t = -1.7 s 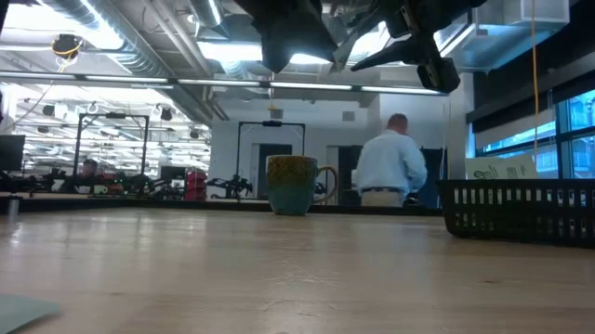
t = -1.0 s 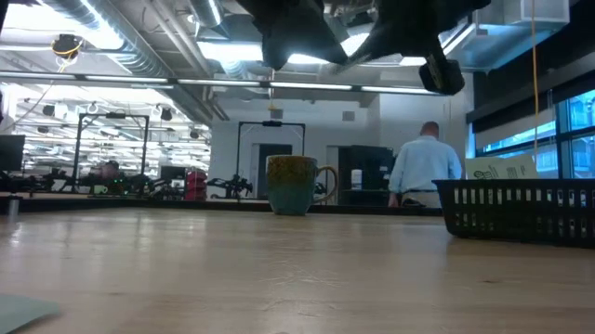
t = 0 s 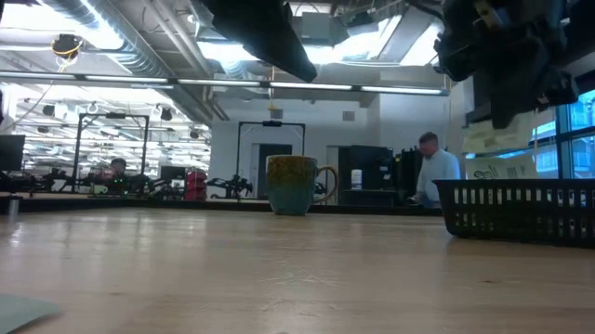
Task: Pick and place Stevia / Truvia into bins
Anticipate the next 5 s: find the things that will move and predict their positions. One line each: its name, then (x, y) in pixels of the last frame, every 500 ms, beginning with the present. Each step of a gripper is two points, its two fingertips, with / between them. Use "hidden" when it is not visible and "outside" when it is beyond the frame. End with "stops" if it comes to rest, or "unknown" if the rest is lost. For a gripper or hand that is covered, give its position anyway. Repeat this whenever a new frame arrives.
light green sweetener packet: (15, 313) (15, 313) (15, 313) (15, 313) (15, 313) (16, 313) (20, 313) (20, 312) (22, 297) (54, 278) (104, 265)
robot's left gripper: (314, 79)/(313, 76) (312, 78)/(311, 74) (311, 78)/(310, 74) (285, 56)/(279, 47) (87, 105)/(33, 77) (16, 294)/outside outside outside (26, 268)/(25, 268) (68, 251)/(68, 251) (206, 134)/(206, 134)
robot's right gripper: (502, 137)/(502, 137) (524, 181)/(525, 182) (532, 186)/(538, 187) (542, 188)/(547, 188) (521, 186)/(523, 187) (507, 184)/(509, 185) (504, 184)/(506, 185) (502, 184)/(504, 185) (501, 183)/(502, 185) (493, 181)/(495, 183) (460, 161)/(461, 167)

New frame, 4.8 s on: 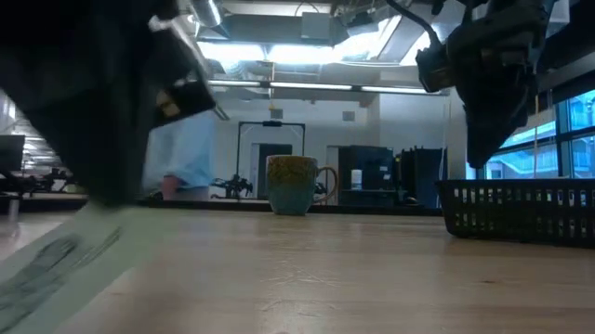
light green sweetener packet: (73, 266) (151, 263) (230, 259) (279, 257) (275, 255) (265, 252) (266, 252) (266, 251) (313, 153) (353, 73) (365, 69)
robot's left gripper: (118, 215)/(118, 214) (295, 86)/(295, 86) (276, 140)/(274, 137) (259, 250)/(256, 252) (241, 281)/(240, 282) (256, 217)/(256, 217) (261, 211)/(256, 212) (232, 265)/(231, 267) (289, 159)/(289, 159) (352, 68)/(352, 68) (354, 66)/(354, 66)
robot's right gripper: (473, 174)/(475, 177) (412, 106)/(412, 122) (410, 94)/(410, 129) (423, 108)/(422, 140) (423, 111)/(422, 141) (422, 110)/(422, 141) (420, 109)/(423, 141) (421, 110)/(423, 142) (391, 76)/(401, 119) (358, 55)/(374, 100) (362, 69)/(368, 86)

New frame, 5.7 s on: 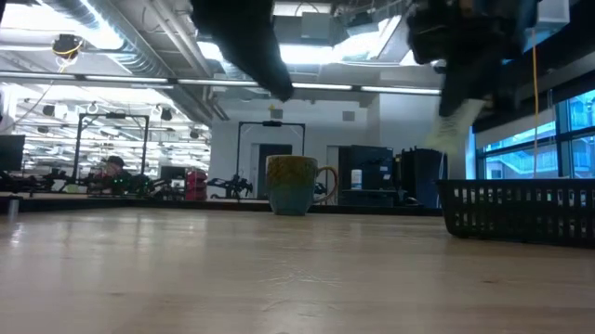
light green sweetener packet: (456, 126) (507, 137) (523, 176) (531, 184) stops
robot's left gripper: (289, 103)/(290, 101) (291, 60)/(293, 54) (291, 58)/(293, 51) (283, 15)/(284, 5) (236, 9)/outside (182, 43)/(181, 36) (167, 73)/(167, 67) (163, 91)/(164, 86) stops
robot's right gripper: (436, 124)/(437, 124) (496, 137)/(496, 137) (517, 183)/(518, 185) (502, 155)/(509, 161) (484, 96)/(486, 106) (490, 40)/(486, 56) (499, 67)/(494, 83) (485, 70)/(478, 85) (474, 78)/(469, 91) (460, 93)/(459, 101) (459, 95)/(459, 101)

